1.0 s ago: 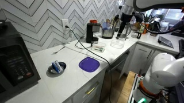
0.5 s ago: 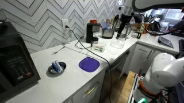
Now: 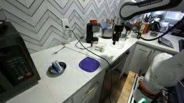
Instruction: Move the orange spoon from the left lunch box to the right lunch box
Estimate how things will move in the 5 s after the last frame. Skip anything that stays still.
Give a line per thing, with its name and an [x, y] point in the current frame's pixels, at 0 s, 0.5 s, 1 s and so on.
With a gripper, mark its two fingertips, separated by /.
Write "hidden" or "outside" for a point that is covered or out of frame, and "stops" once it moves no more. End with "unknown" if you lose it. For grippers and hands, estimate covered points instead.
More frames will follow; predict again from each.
gripper: [117, 41]/[114, 44] [113, 43]/[109, 46] [110, 43]/[105, 46] [108, 46]/[105, 47] [105, 46]/[104, 47] [105, 46]/[103, 47] [103, 45]/[103, 45] [107, 34]/[107, 34] [108, 38]/[105, 39] [107, 39]/[102, 41] [105, 41]/[100, 42]

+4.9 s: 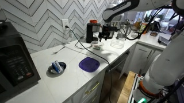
orange spoon: [97, 45] [97, 45] [97, 45] [97, 46] [97, 46] [97, 43] [101, 35] [112, 38] [116, 40] [116, 40] [115, 41]
gripper: [106, 40]/[100, 42] [102, 44]/[99, 45] [100, 43]/[97, 43] [99, 46]/[96, 46] [99, 48]/[98, 49] [99, 45]/[98, 45] [102, 37]/[101, 37] [114, 40]/[114, 40] [118, 41]/[117, 41] [117, 41]/[117, 41] [116, 41]/[115, 41]

